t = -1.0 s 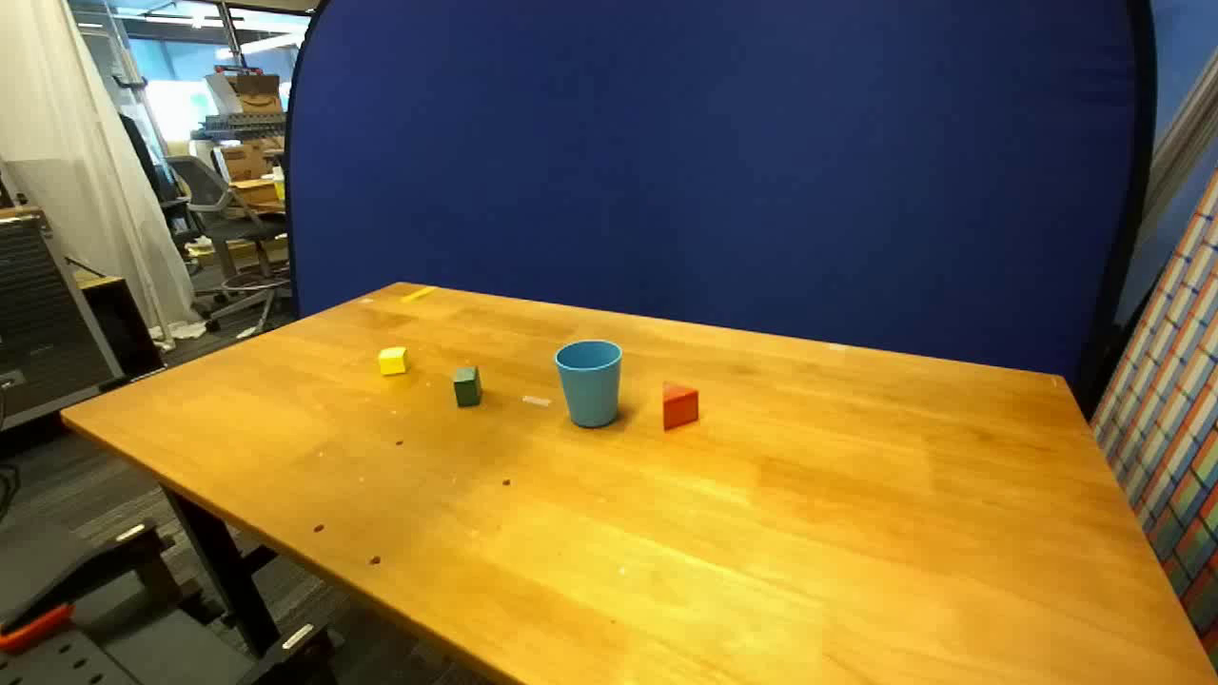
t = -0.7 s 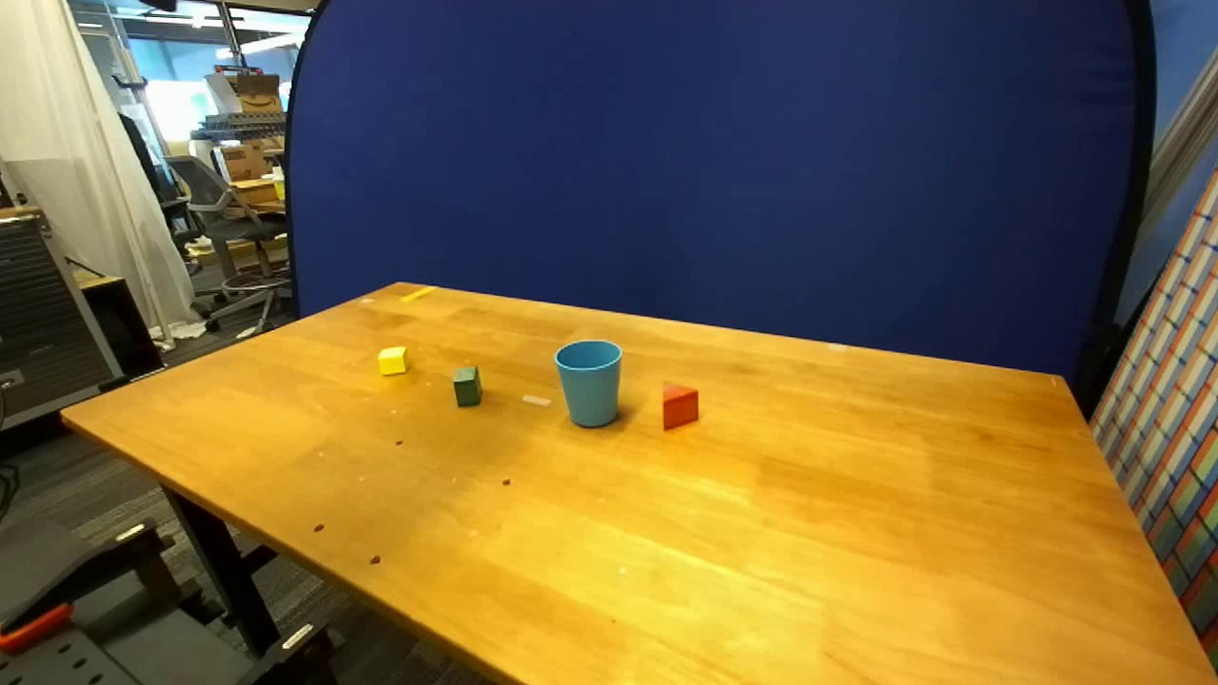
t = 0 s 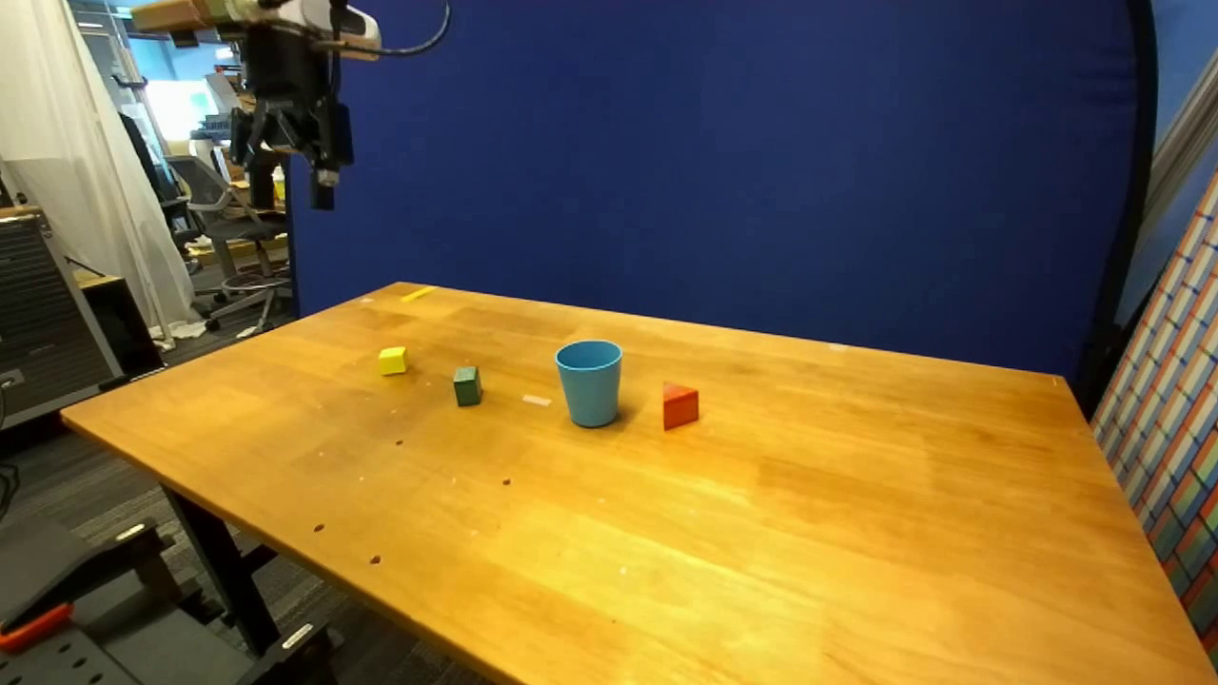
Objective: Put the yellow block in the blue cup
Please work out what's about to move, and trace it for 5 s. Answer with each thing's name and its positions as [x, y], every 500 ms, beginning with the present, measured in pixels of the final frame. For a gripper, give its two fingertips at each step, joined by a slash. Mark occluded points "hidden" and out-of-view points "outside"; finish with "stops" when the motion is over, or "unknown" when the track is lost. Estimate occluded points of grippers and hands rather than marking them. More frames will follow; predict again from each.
yellow block: [392, 362] [392, 362] [392, 362] [398, 359] [404, 356] [423, 345] [495, 298] [554, 270] [563, 319] [571, 344] [579, 327]
gripper: [325, 211]/[269, 211] [359, 309]/[307, 306] [381, 346]/[330, 344] [406, 366]/[357, 363] [421, 371]/[387, 369] [443, 347]/[424, 346] [521, 270]/[505, 272] [578, 275]/[562, 277] [585, 328]/[569, 328] [589, 354]/[573, 354] [600, 337]/[576, 338]

